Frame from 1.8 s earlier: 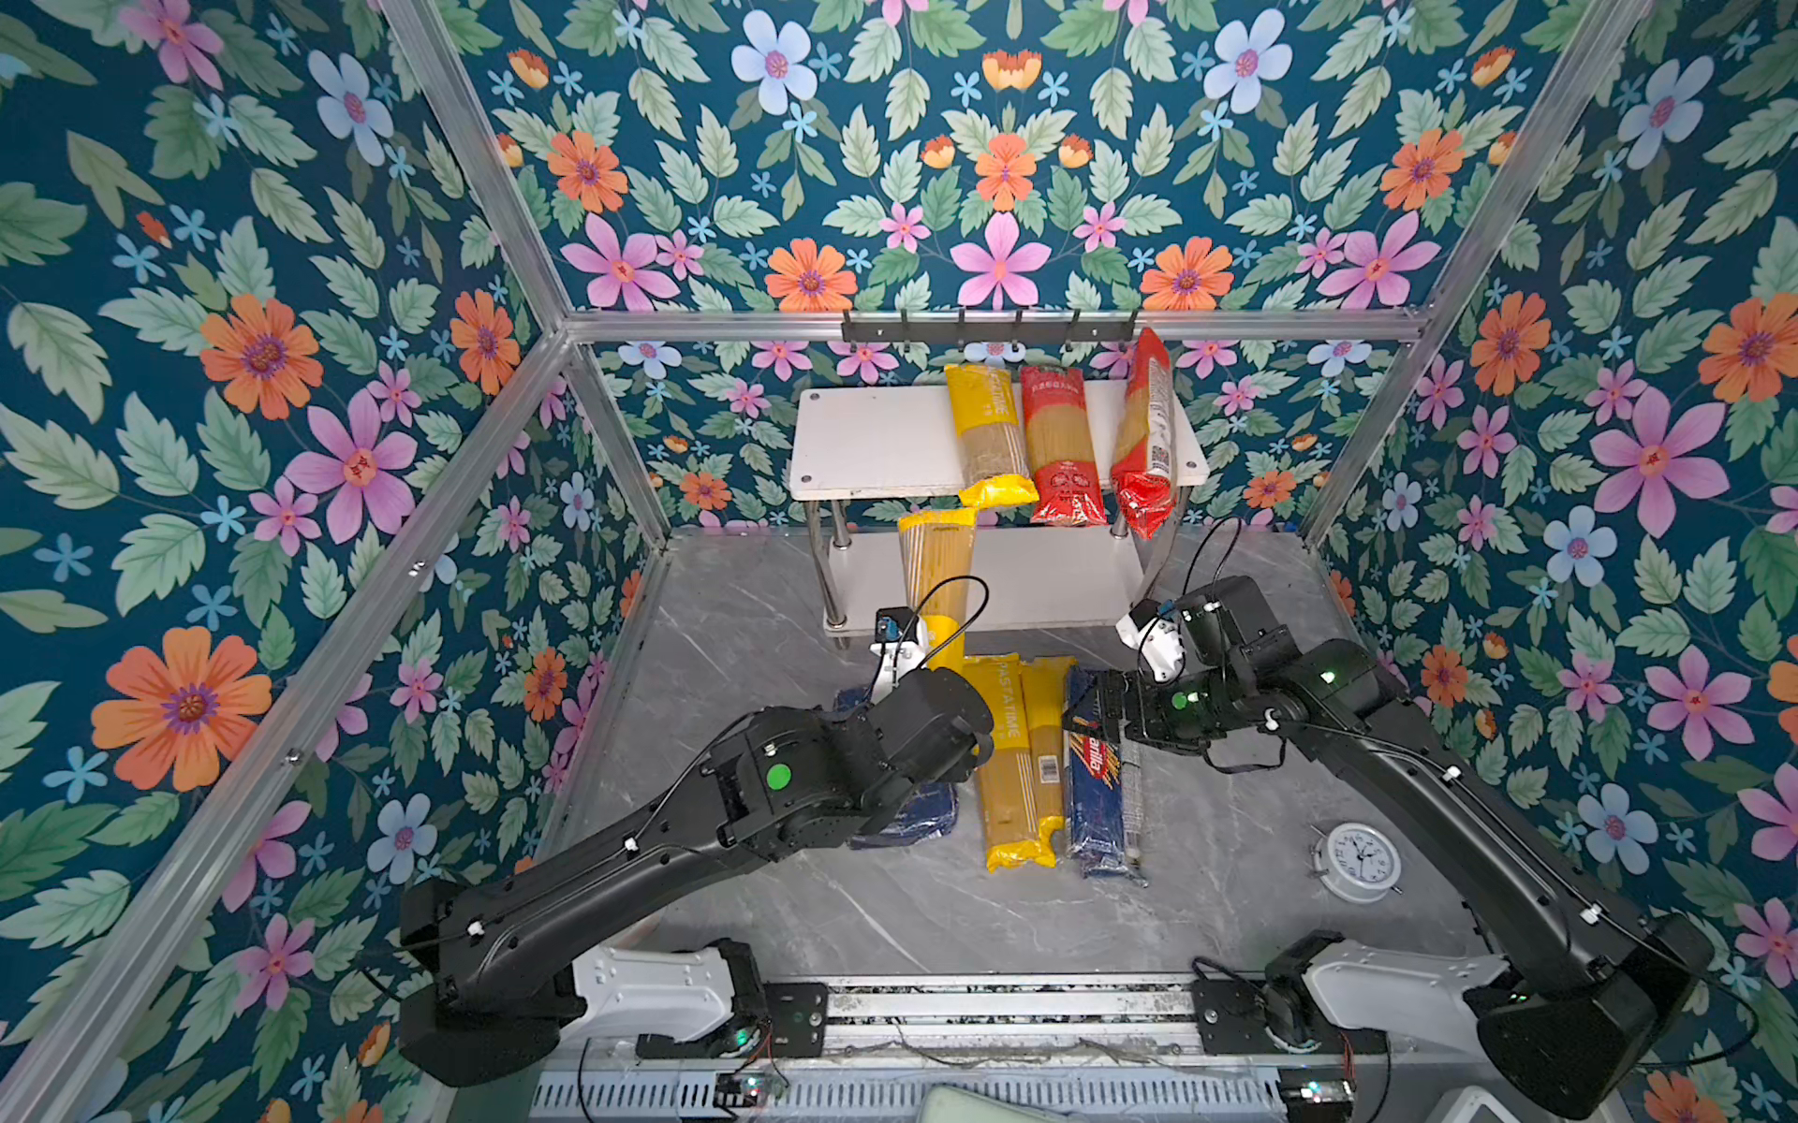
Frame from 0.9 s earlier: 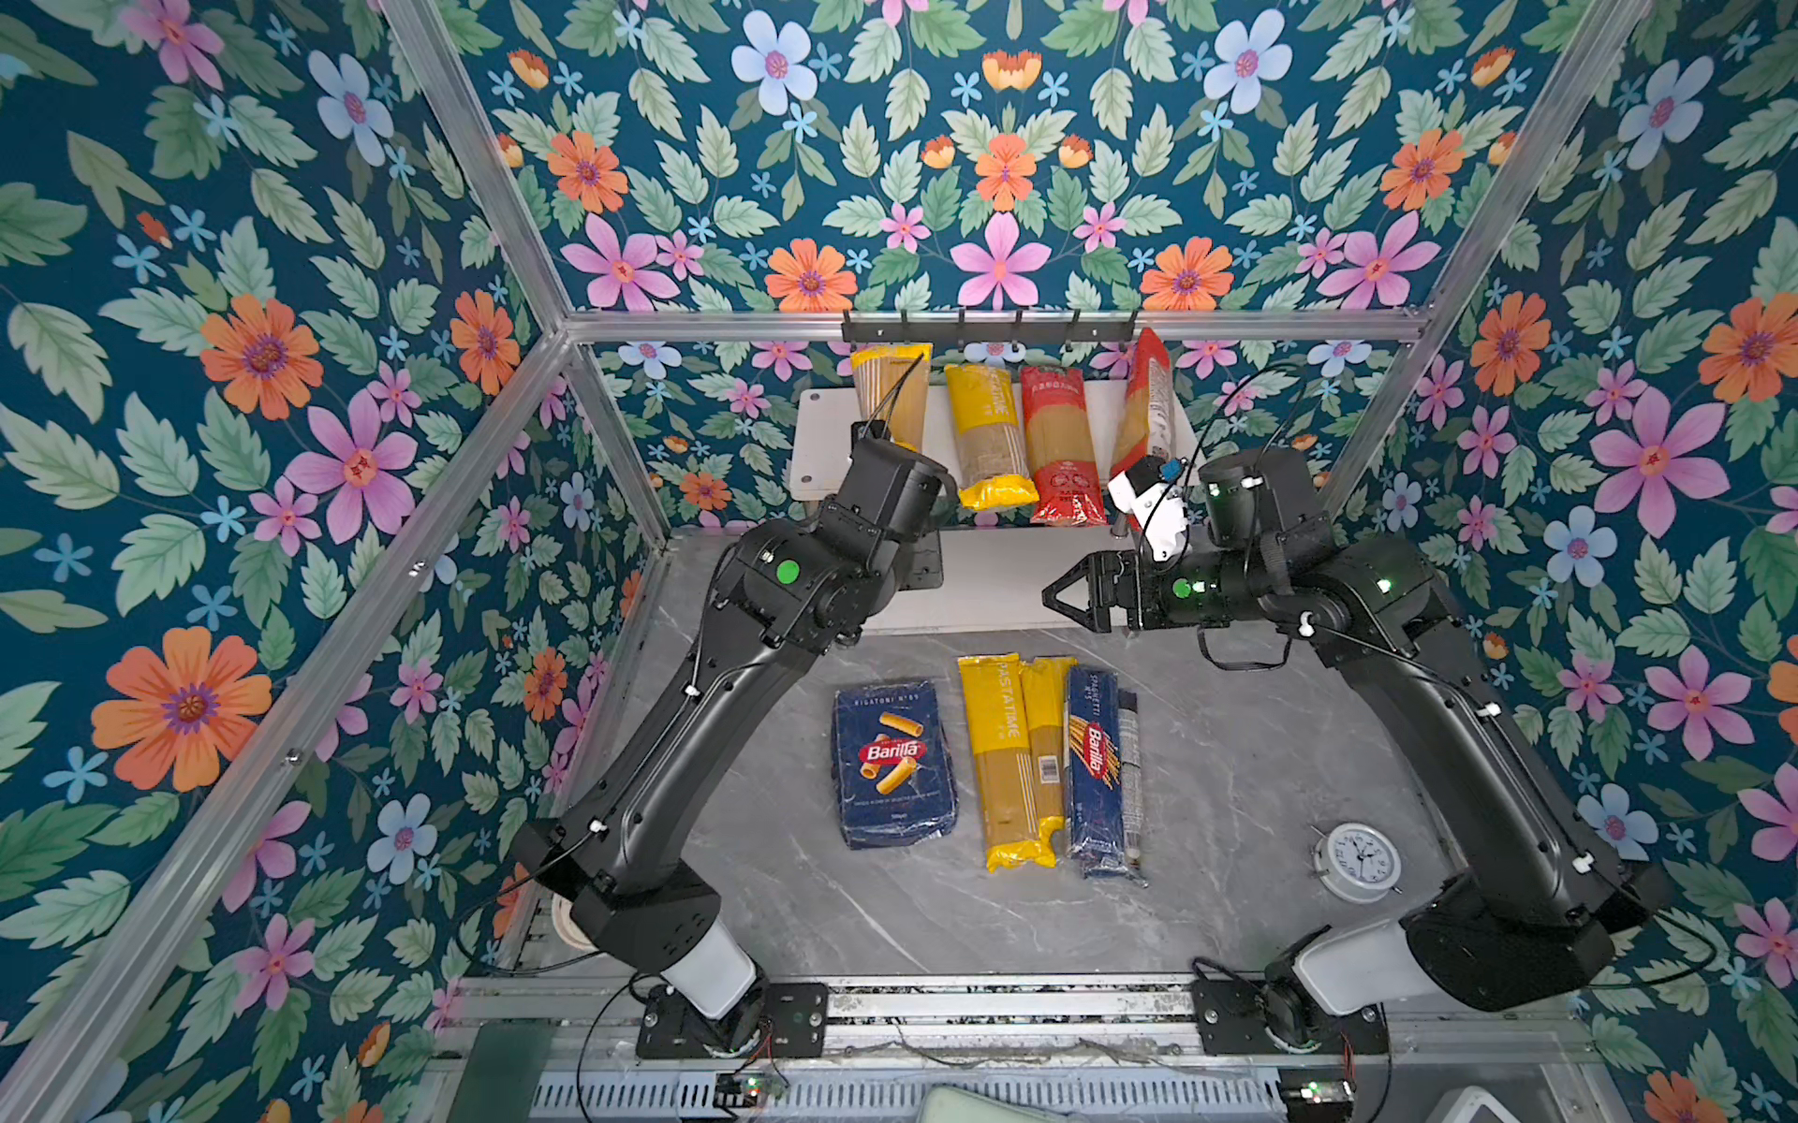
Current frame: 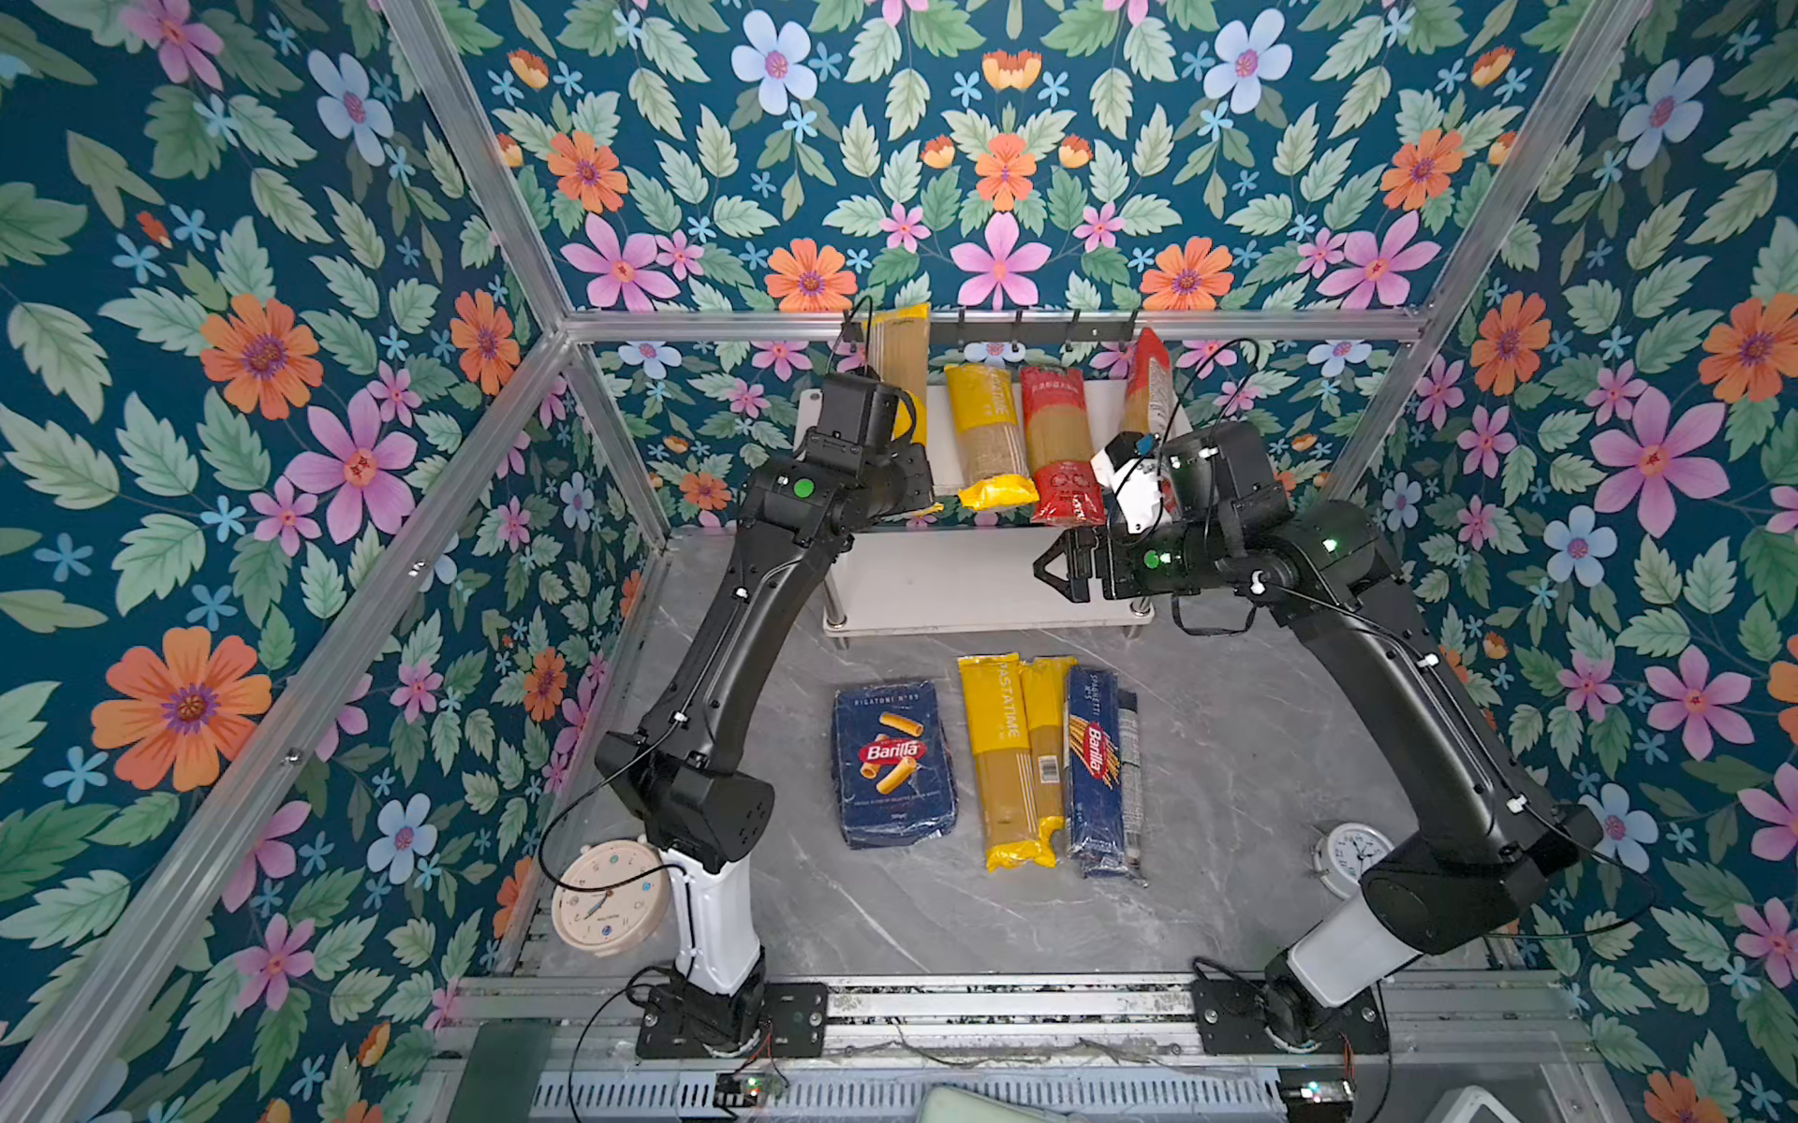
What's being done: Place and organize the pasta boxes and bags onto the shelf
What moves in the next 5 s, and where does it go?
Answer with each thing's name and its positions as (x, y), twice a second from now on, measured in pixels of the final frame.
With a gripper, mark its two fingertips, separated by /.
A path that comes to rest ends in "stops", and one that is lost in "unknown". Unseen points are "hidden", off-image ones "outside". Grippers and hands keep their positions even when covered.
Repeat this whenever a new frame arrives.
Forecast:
robot's left gripper: (896, 475)/(923, 470) (900, 468)/(928, 462) (882, 447)/(955, 432) (844, 534)/(922, 520) (890, 684)/(968, 674) (960, 775)/(1035, 772) (970, 815)/(1042, 814) (968, 820)/(1038, 822) (950, 820)/(1021, 821) (932, 820)/(1003, 820) (940, 807)/(1009, 810)
robot's right gripper: (1039, 567)/(1106, 562) (1045, 575)/(1113, 571) (1053, 574)/(1122, 572) (1074, 626)/(1143, 626) (1114, 712)/(1186, 713) (1150, 768)/(1225, 771) (1175, 783)/(1252, 787) (1183, 785)/(1263, 789) stops

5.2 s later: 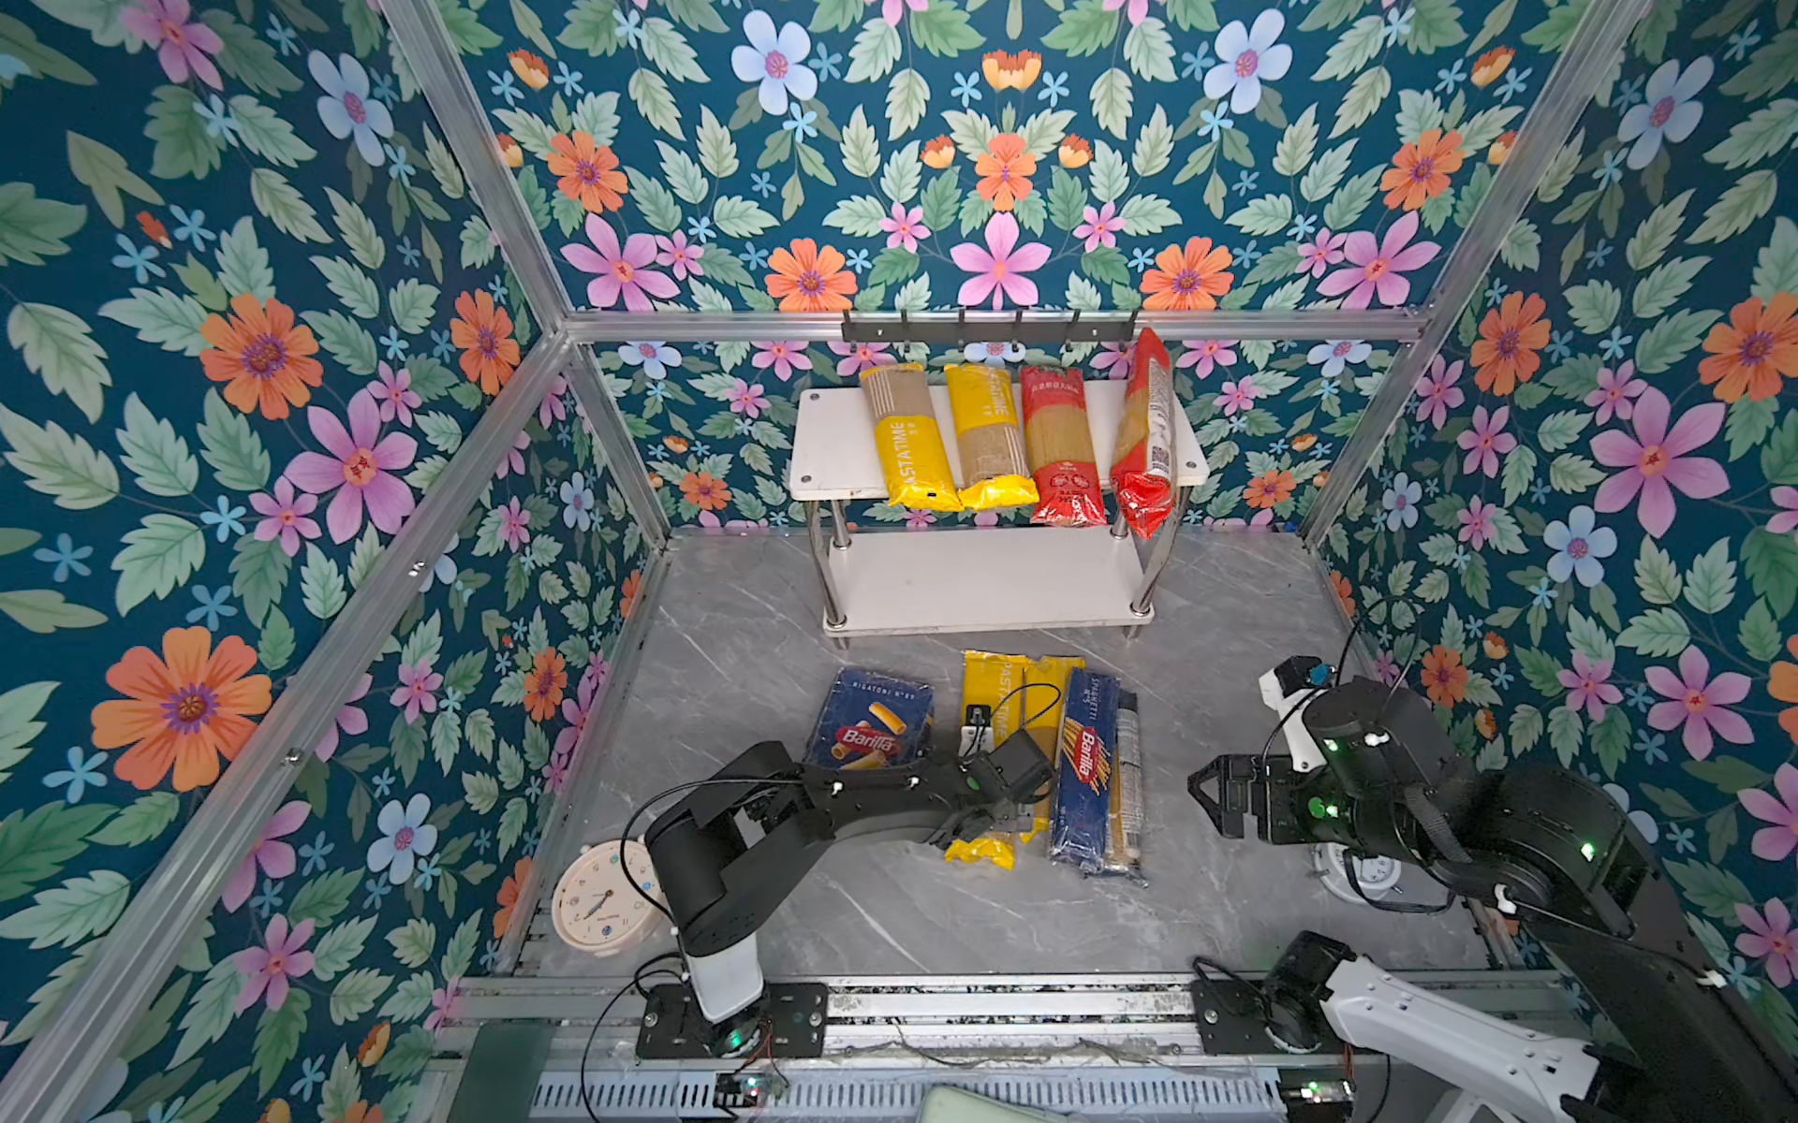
yellow spaghetti bag: (989, 758) (989, 758) (1008, 752) (988, 770) (936, 761) (878, 708) (856, 594) (834, 480) (832, 444) stops
robot's left gripper: (941, 802)/(1010, 806) (948, 795)/(1002, 800) (1003, 788)/(1020, 787) (975, 805)/(994, 806) (929, 800)/(950, 802) (861, 751)/(884, 749) (842, 648)/(869, 647) (820, 520)/(844, 517) (823, 474)/(844, 470) (828, 461)/(848, 457) (807, 434)/(862, 419)
robot's right gripper: (1189, 783)/(1272, 783) (1182, 778)/(1266, 778) (1180, 773)/(1265, 770) (1166, 761)/(1249, 756) (1122, 726)/(1203, 717) (1094, 698)/(1172, 686) (1094, 691)/(1173, 679) (1118, 667)/(1198, 661) (1129, 638)/(1210, 639) (1136, 626)/(1215, 631) (1152, 634)/(1232, 639)

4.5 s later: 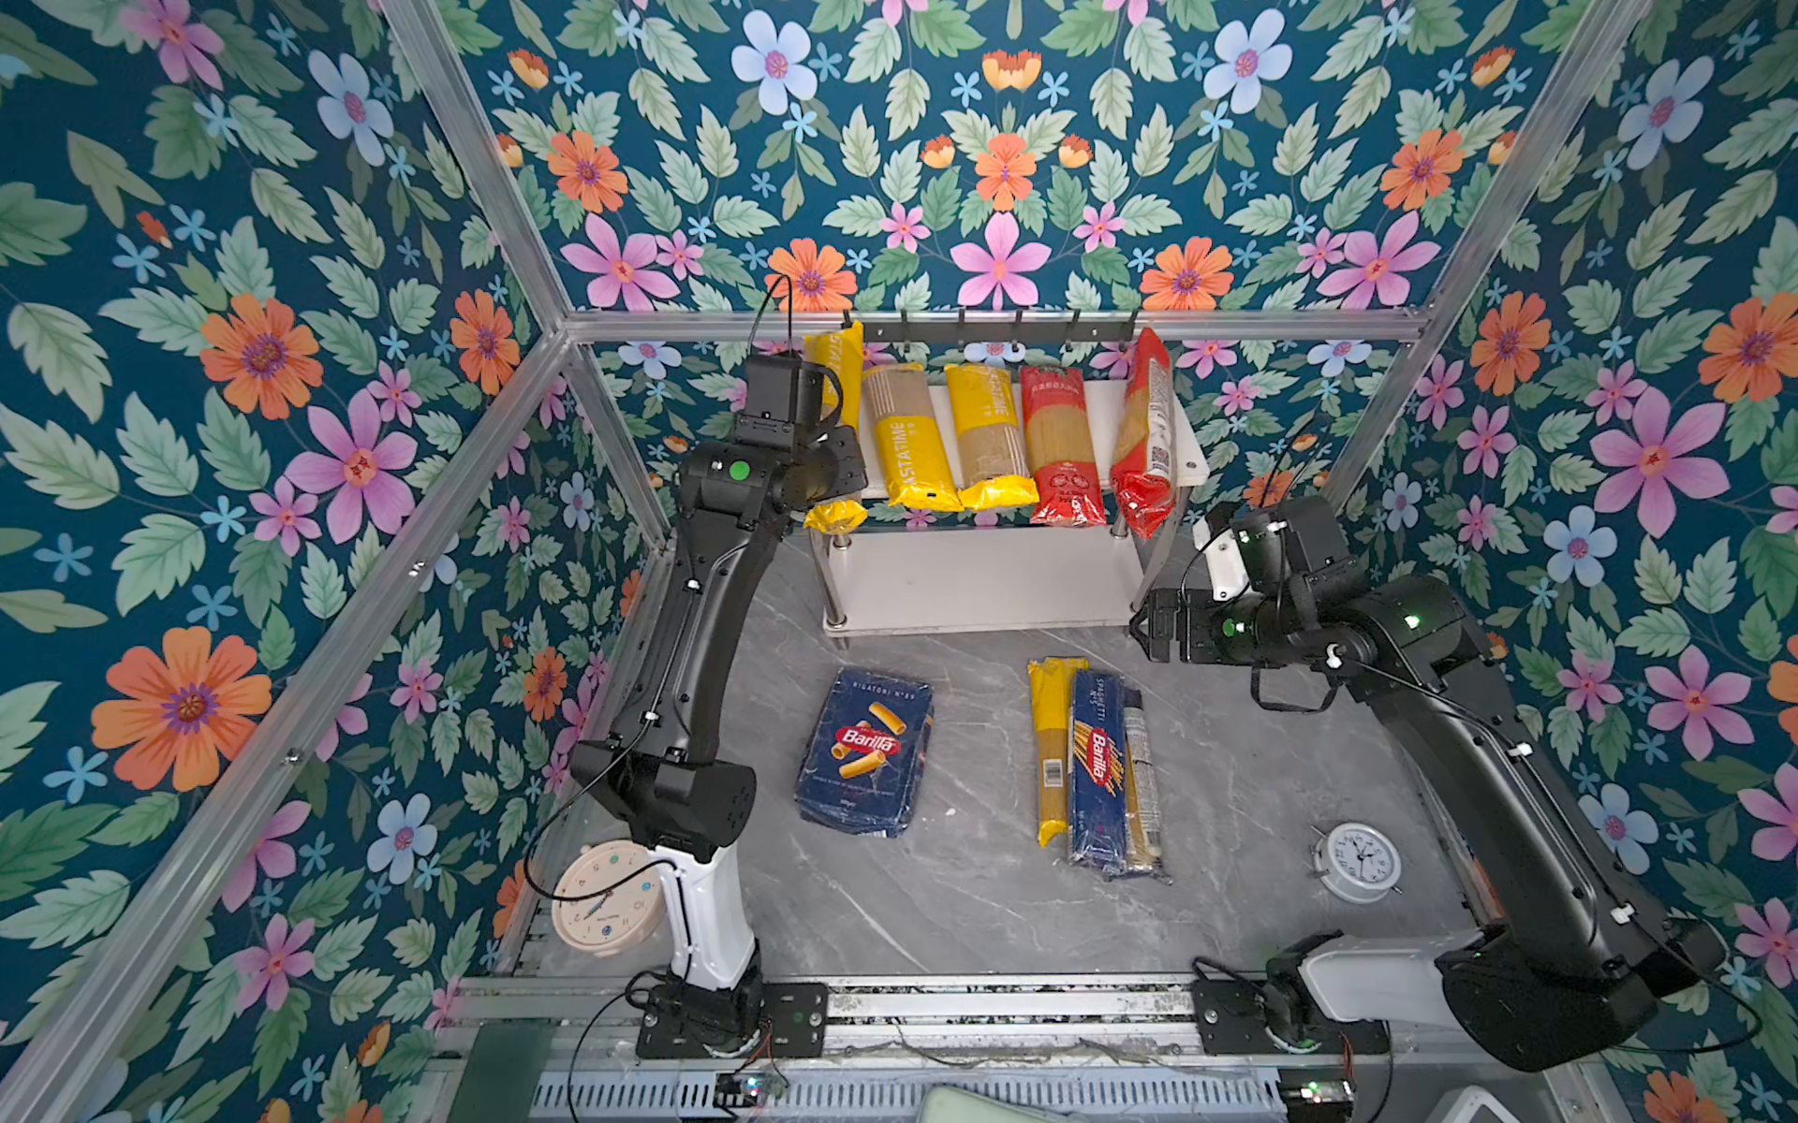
robot's left gripper: (828, 461)/(848, 457) (807, 434)/(862, 419) (765, 506)/(848, 487) (746, 672)/(827, 656) (748, 781)/(823, 756) (758, 788)/(828, 754) (777, 768)/(845, 737) (768, 760)/(830, 725) (783, 764)/(834, 731) (797, 767)/(842, 734) (802, 767)/(845, 733)
robot's right gripper: (1136, 626)/(1215, 631) (1152, 634)/(1232, 639) (1156, 656)/(1235, 664) (1149, 721)/(1224, 730) (1122, 781)/(1191, 789) (1071, 812)/(1135, 820) (986, 761)/(1047, 772) (933, 763)/(991, 773) (908, 768)/(959, 777) (903, 778)/(950, 788) (895, 773)/(941, 783)

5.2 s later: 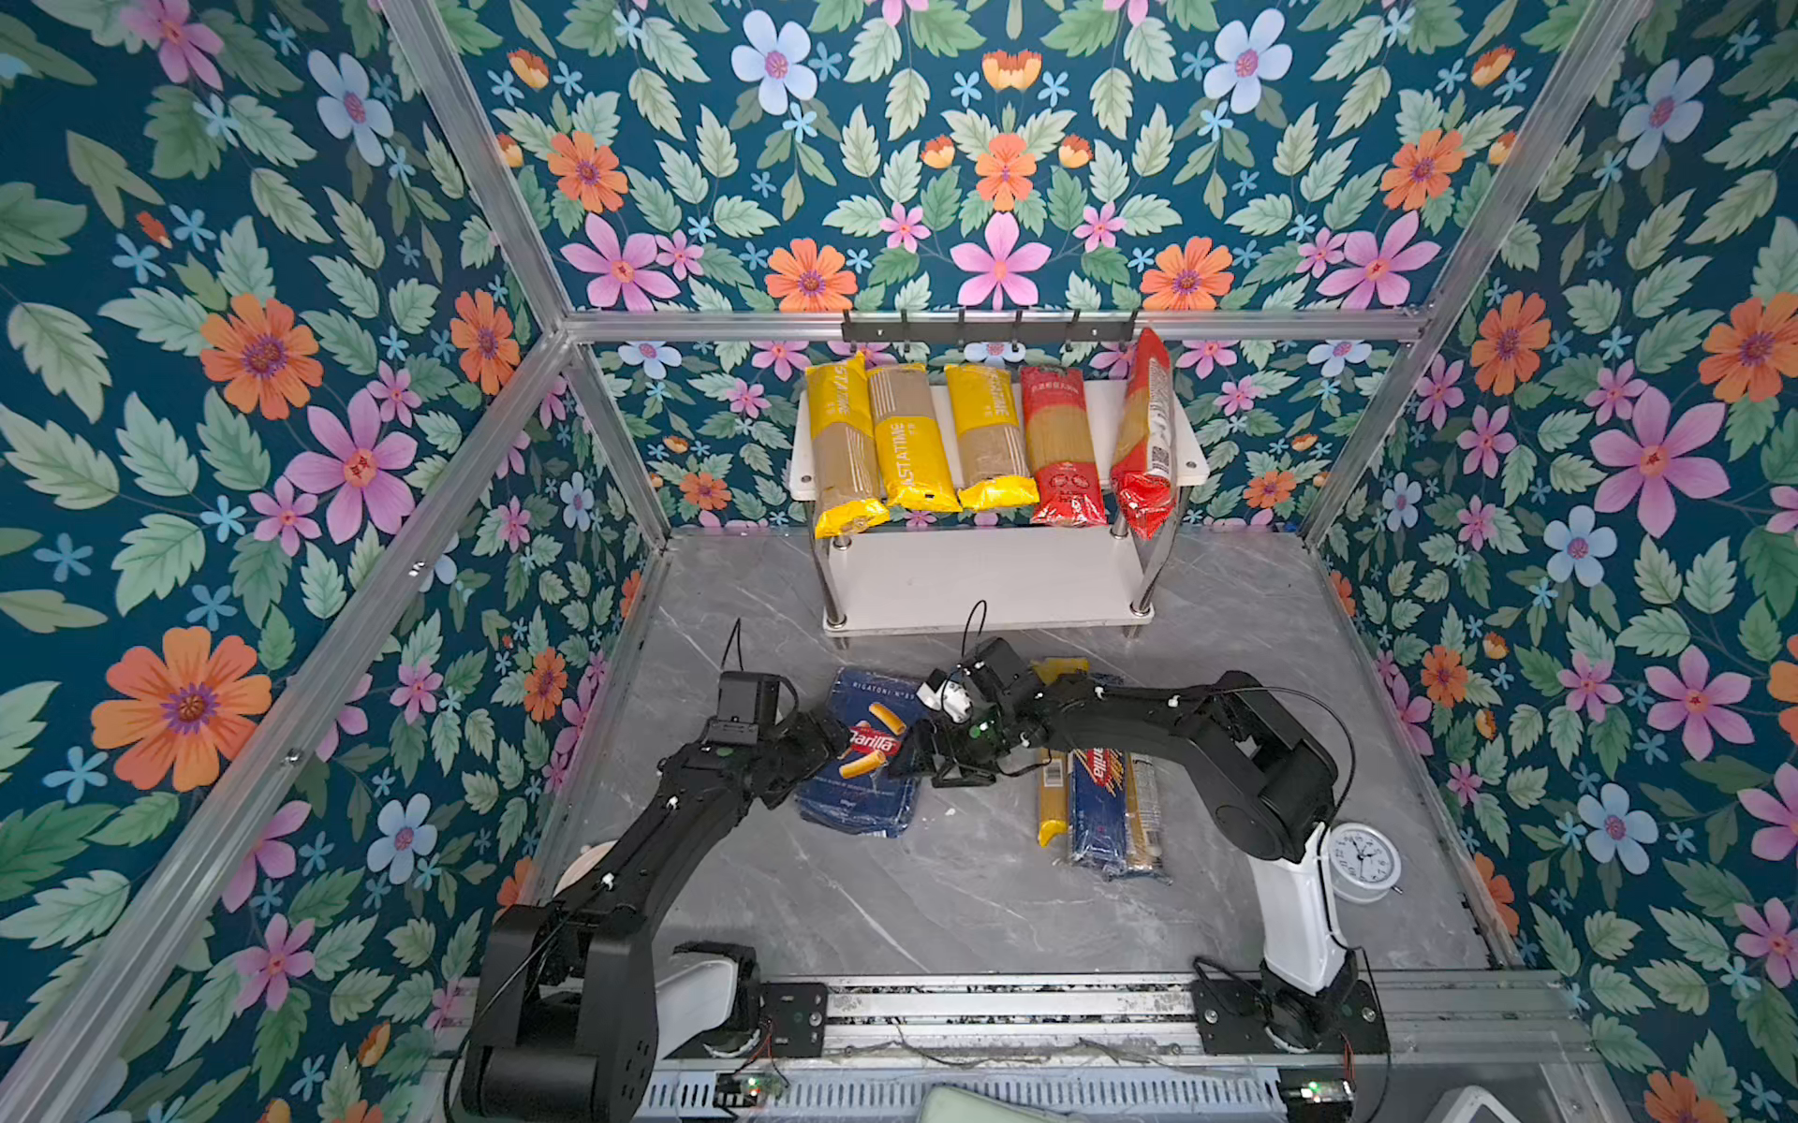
wide blue Barilla pasta box: (865, 750) (867, 747) (864, 739) (858, 727) (857, 738) (867, 763) (889, 787) (904, 784) (918, 702) (923, 618) (917, 576)
robot's left gripper: (801, 771)/(848, 732) (810, 778)/(844, 751) (815, 769)/(847, 742) (820, 756)/(851, 729) (824, 756)/(861, 725) (819, 796)/(863, 760) (786, 812)/(837, 773) (781, 808)/(832, 766) (779, 761)/(838, 723) (792, 702)/(853, 675) (805, 671)/(865, 649)
robot's right gripper: (891, 771)/(935, 781) (878, 761)/(919, 776) (862, 744)/(899, 763) (853, 731)/(887, 751) (863, 735)/(881, 744) (878, 769)/(895, 778) (910, 793)/(926, 800) (921, 781)/(934, 787) (937, 702)/(947, 709) (943, 618)/(952, 627) (927, 567)/(936, 575)

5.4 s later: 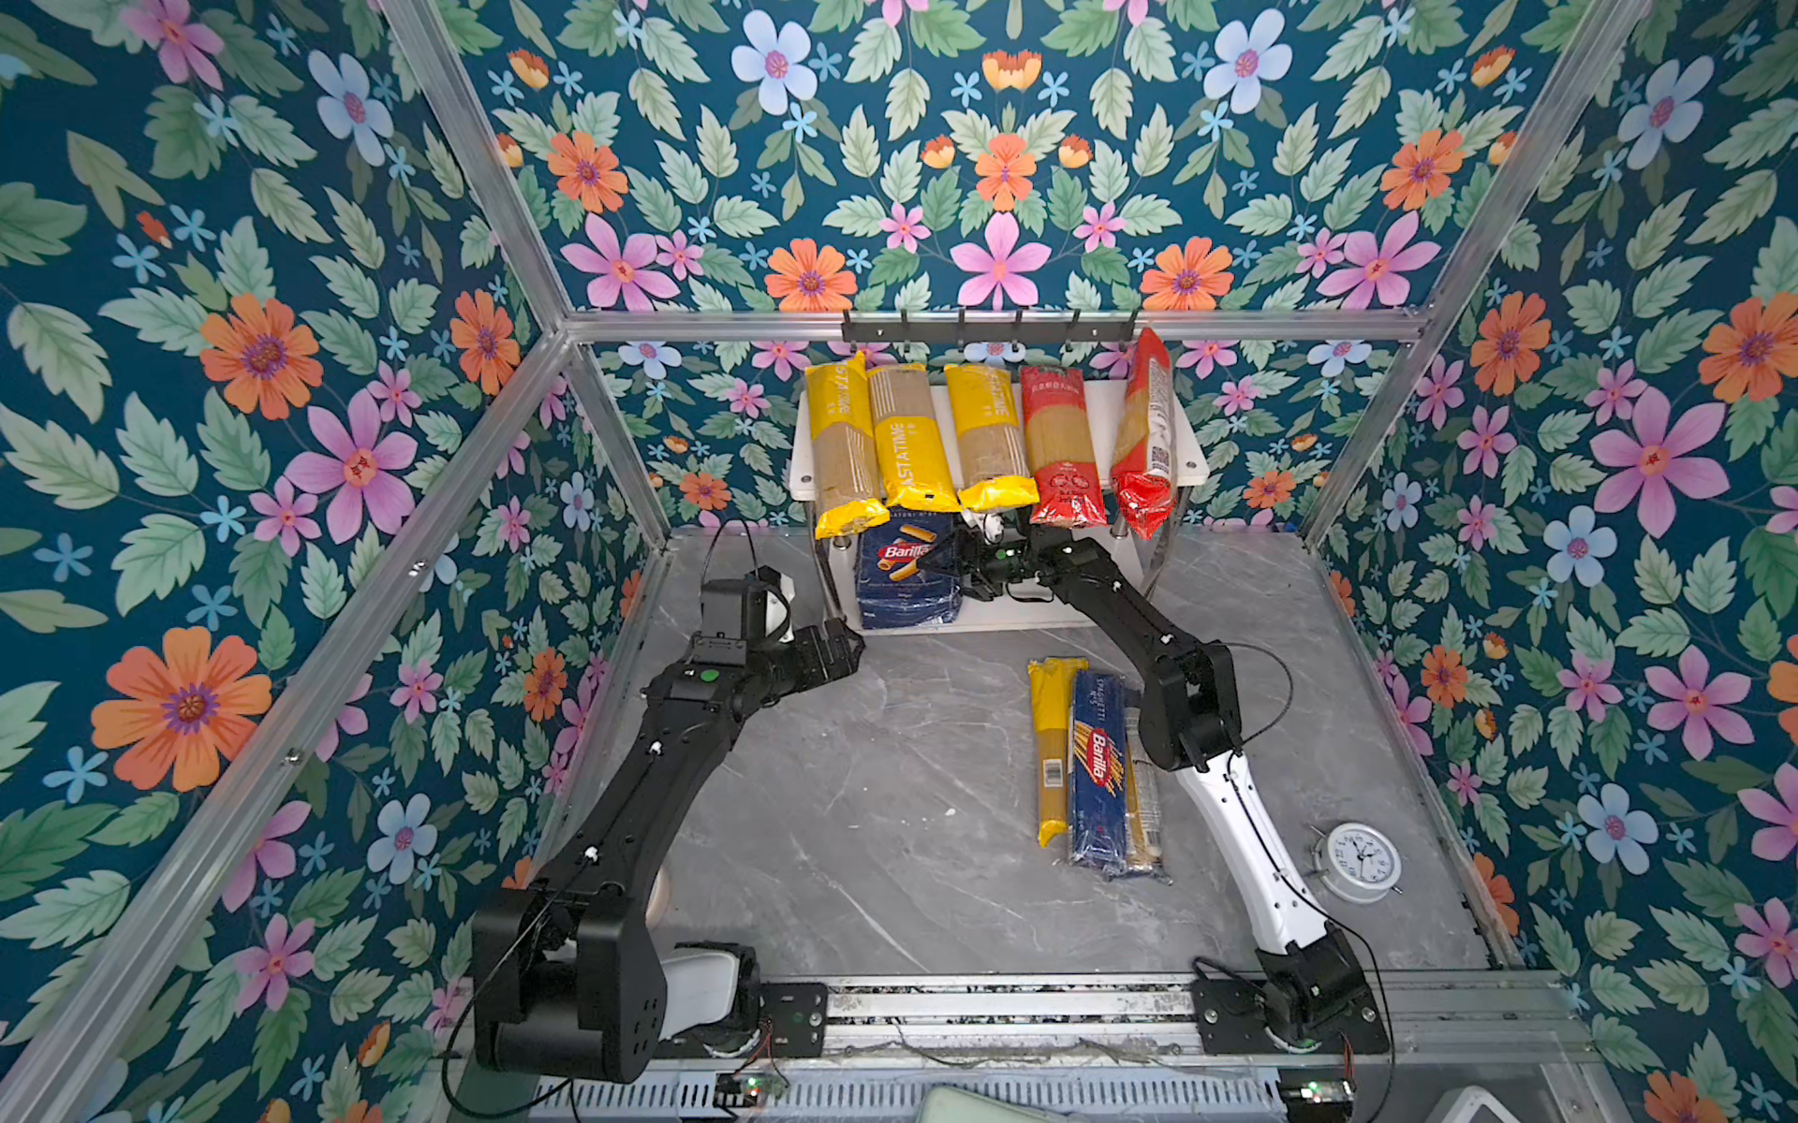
robot's left gripper: (803, 662)/(862, 641) (806, 662)/(864, 641) (802, 659)/(861, 638) (799, 664)/(858, 643) (781, 712)/(842, 689) (767, 763)/(826, 730) (819, 770)/(882, 747) (952, 780)/(1022, 782) (975, 771)/(1047, 776) (905, 730)/(975, 725) (868, 733)/(938, 731)
robot's right gripper: (919, 561)/(939, 579) (936, 567)/(964, 583) (927, 560)/(949, 571) (930, 569)/(962, 585) (947, 647)/(986, 660) (951, 740)/(993, 741) (1030, 787)/(1079, 782) (1127, 823)/(1195, 829) (1159, 852)/(1230, 867) (1084, 812)/(1152, 828) (1058, 801)/(1125, 817)

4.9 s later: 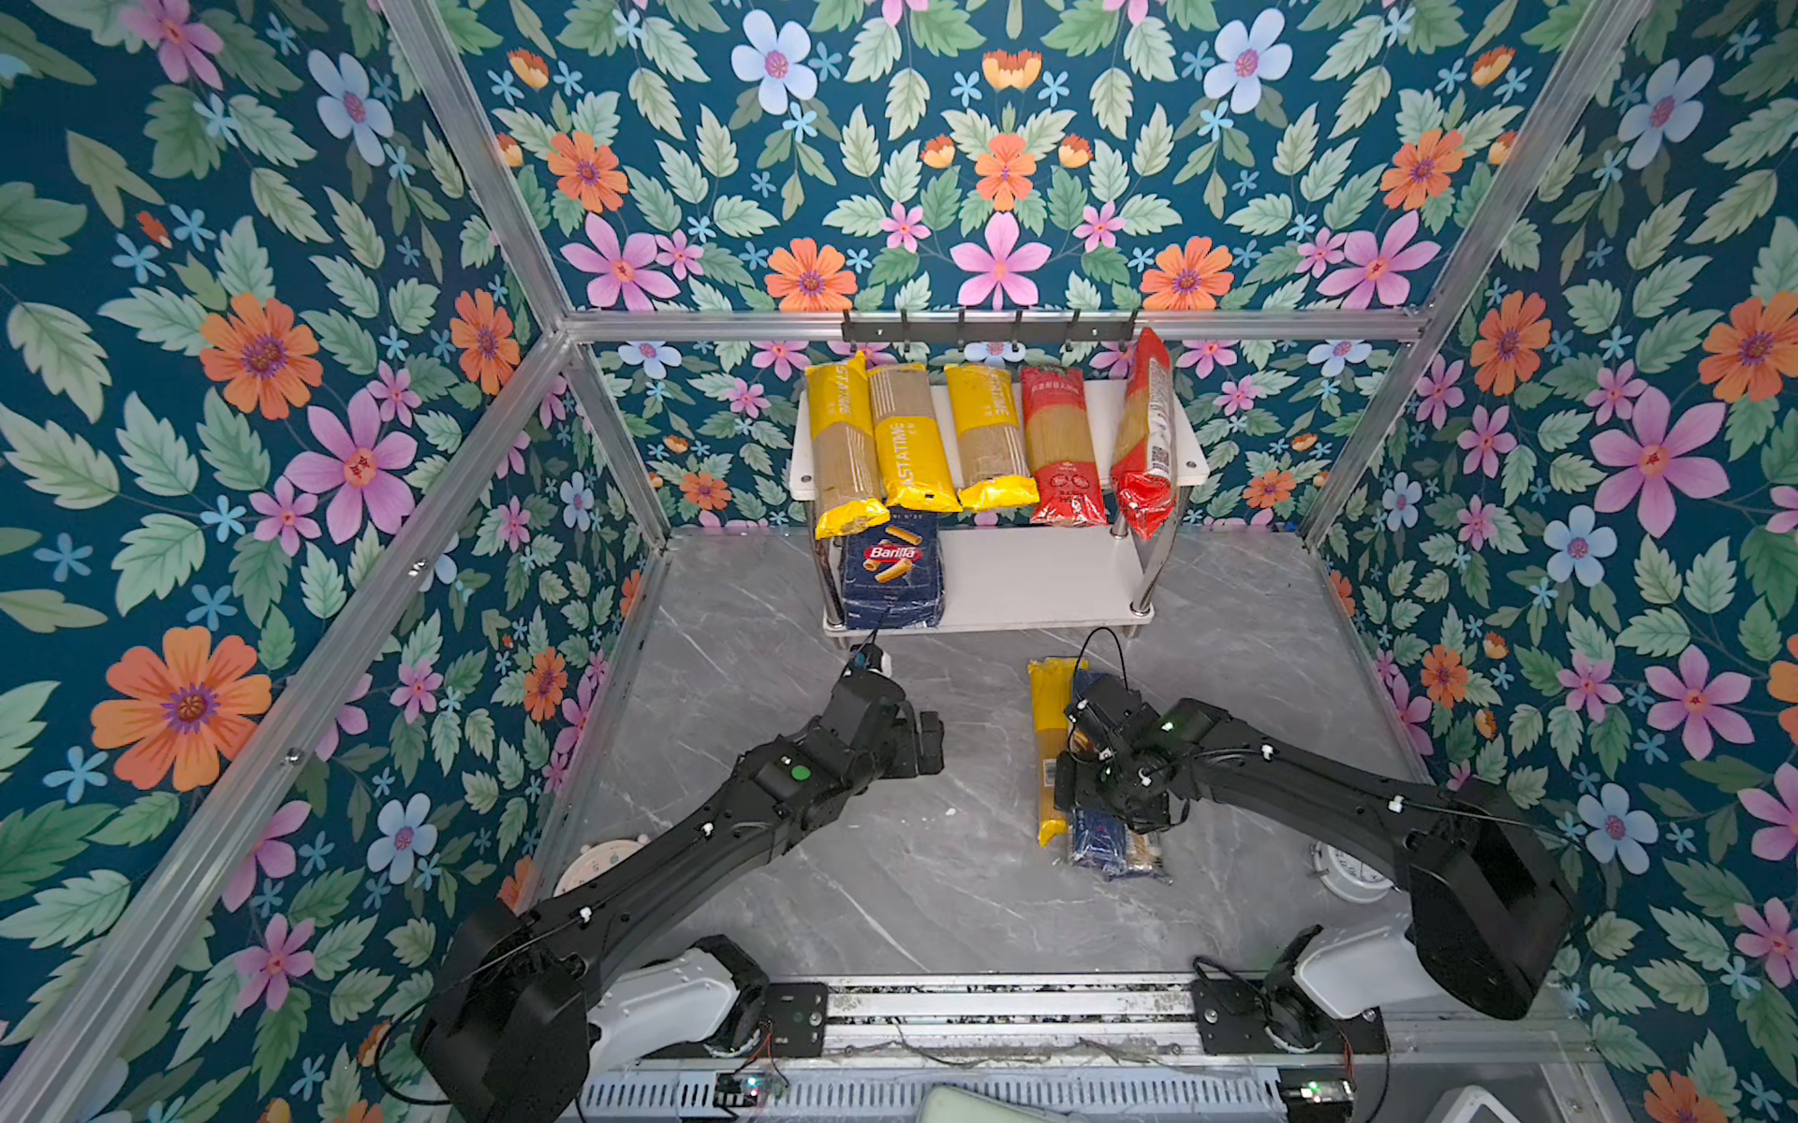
long blue Barilla spaghetti pack: (1098, 769) (1096, 769) (1093, 766) (1077, 747) (1055, 720) (1021, 673) (994, 629) (980, 594) (977, 578) stops
robot's left gripper: (870, 732)/(940, 728) (859, 733)/(928, 732) (857, 725)/(926, 723) (863, 704)/(933, 704) (859, 697)/(930, 698) (862, 705)/(932, 709) (862, 696)/(933, 700) (854, 686)/(926, 691) (843, 681)/(916, 685) (834, 688)/(908, 691) (827, 703)/(900, 703)
robot's right gripper: (1059, 801)/(1126, 816) (1056, 804)/(1120, 818) (1073, 807)/(1106, 813) (1062, 787)/(1089, 792) (1038, 749)/(1062, 755) (1013, 704)/(1034, 710) (988, 658)/(1008, 662) (978, 625)/(997, 629) (973, 603)/(994, 608) (971, 599)/(1008, 607) (964, 615)/(1000, 624)

